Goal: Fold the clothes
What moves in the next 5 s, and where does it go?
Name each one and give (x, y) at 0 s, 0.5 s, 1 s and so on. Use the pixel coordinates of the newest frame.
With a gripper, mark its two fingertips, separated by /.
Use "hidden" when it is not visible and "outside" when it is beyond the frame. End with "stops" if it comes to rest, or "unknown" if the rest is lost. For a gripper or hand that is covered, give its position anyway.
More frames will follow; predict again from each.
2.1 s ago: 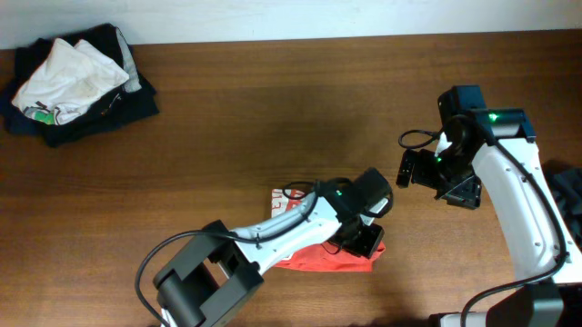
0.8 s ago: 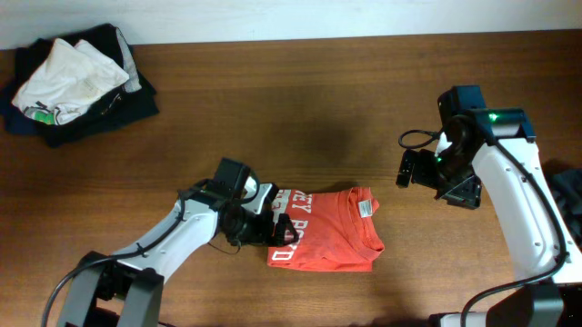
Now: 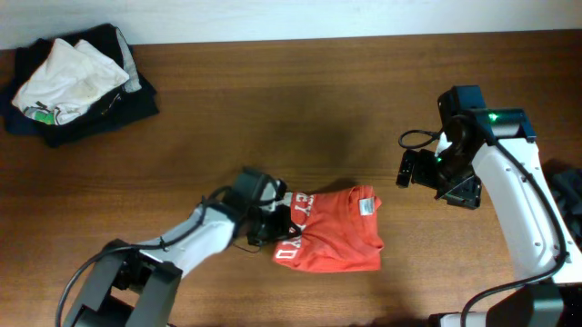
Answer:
red T-shirt with white lettering: (328, 230) (236, 151) (141, 86) (90, 76) (73, 91) (75, 99) (75, 105) stops
robot's left gripper: (297, 233)/(298, 232) (208, 147)/(209, 148) (109, 87)/(110, 86) (43, 98)/(52, 91) (41, 59)/(41, 59) (77, 82)/(77, 82) (62, 109)/(62, 109) (72, 62)/(72, 62) (91, 78)/(100, 75) (91, 100)/(135, 78) (129, 241)/(192, 251)

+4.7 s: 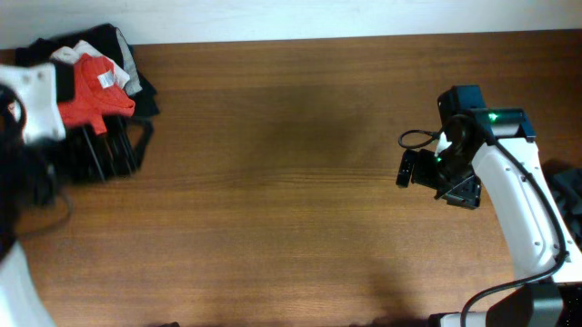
robot's left gripper: (94, 136)/(150, 127) (144, 289)/(209, 306) (164, 250)/(220, 274) (173, 204)/(221, 218) (156, 202)/(205, 204) (156, 206)/(205, 209) stops
robot's right gripper: (402, 186)/(447, 202) (402, 186)/(447, 202) (402, 186)/(447, 202) (402, 186)/(447, 202) (402, 186)/(447, 202) (402, 186)/(447, 202) (404, 184)/(450, 199) (444, 199)/(494, 212) (414, 198)/(458, 194) (406, 196)/(451, 189) (406, 199)/(450, 197)

